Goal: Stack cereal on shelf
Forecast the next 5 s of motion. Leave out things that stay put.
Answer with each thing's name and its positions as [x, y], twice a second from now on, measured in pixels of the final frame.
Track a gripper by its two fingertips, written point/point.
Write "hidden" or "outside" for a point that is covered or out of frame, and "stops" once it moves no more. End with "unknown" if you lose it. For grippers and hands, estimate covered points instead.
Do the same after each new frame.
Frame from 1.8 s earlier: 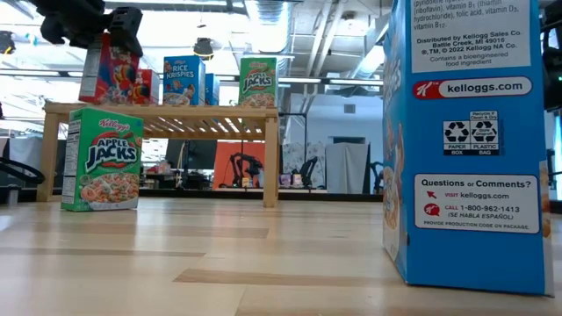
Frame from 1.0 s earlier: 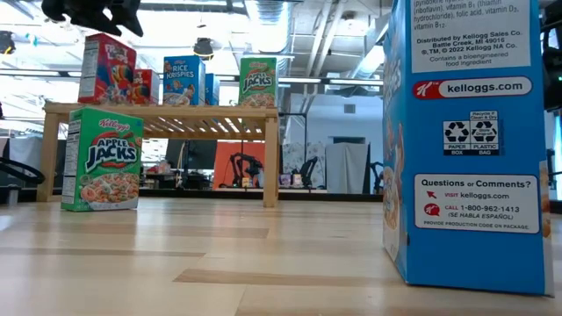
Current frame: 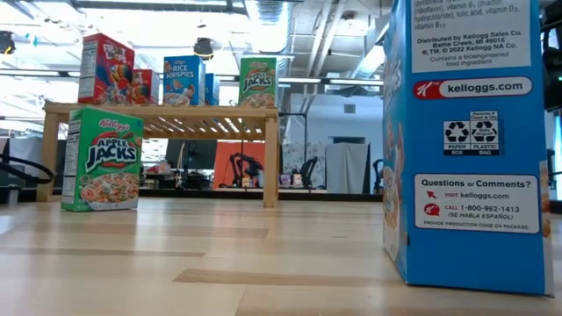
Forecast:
robot's left gripper: outside outside [133, 15]/[141, 7] [98, 55]/[105, 46] [98, 61]/[109, 56] [97, 65]/[112, 63] [95, 66]/[112, 67] [96, 64]/[115, 66] [97, 61]/[117, 63] [93, 44]/[113, 43] [90, 55]/[110, 52]

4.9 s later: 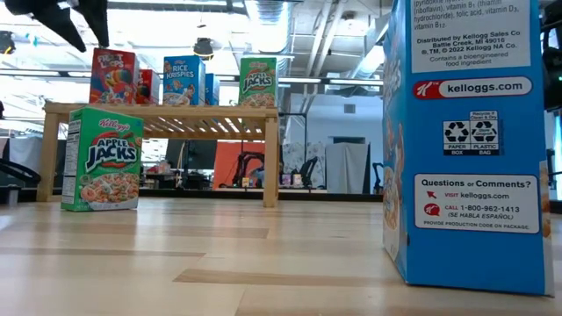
robot's left gripper: [90, 52]/[110, 48] [98, 62]/[119, 60] [96, 61]/[116, 62] [93, 65]/[114, 65] [99, 65]/[120, 65] [101, 68]/[123, 71] [99, 65]/[120, 65] [97, 71]/[120, 70] [98, 74]/[117, 73] [100, 84]/[111, 84] [101, 85]/[112, 85]

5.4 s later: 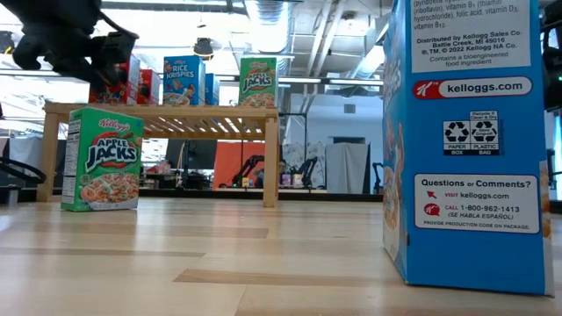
robot's left gripper: [104, 82]/[115, 82] [108, 82]/[119, 82] [112, 80]/[123, 80] [110, 83]/[121, 83] [113, 79]/[123, 78] [132, 62]/[140, 58] [146, 41]/[157, 24] outside outside outside outside
robot's right gripper: [436, 111]/[432, 122] [435, 111]/[432, 122] [436, 111]/[432, 122] [436, 111]/[432, 122] [435, 112]/[432, 122] [435, 111]/[432, 122] [436, 111]/[432, 122] [436, 111]/[432, 122] [435, 111]/[432, 122] [429, 82]/[429, 110] [428, 81]/[429, 111]

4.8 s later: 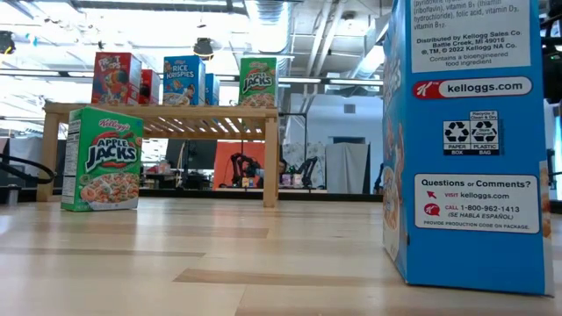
robot's right gripper: [429, 81]/[429, 110] [429, 67]/[427, 100] outside/[422, 4] outside outside outside outside outside outside outside outside

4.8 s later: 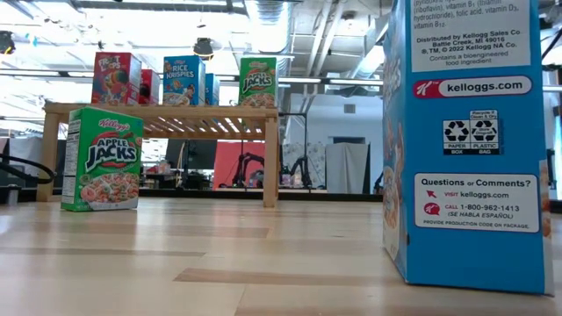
robot's left gripper: outside outside outside outside [166, 6]/outside [170, 7]/outside outside [125, 3]/outside [128, 38]/[95, 12] [130, 57]/[106, 39] [131, 65]/[110, 46]

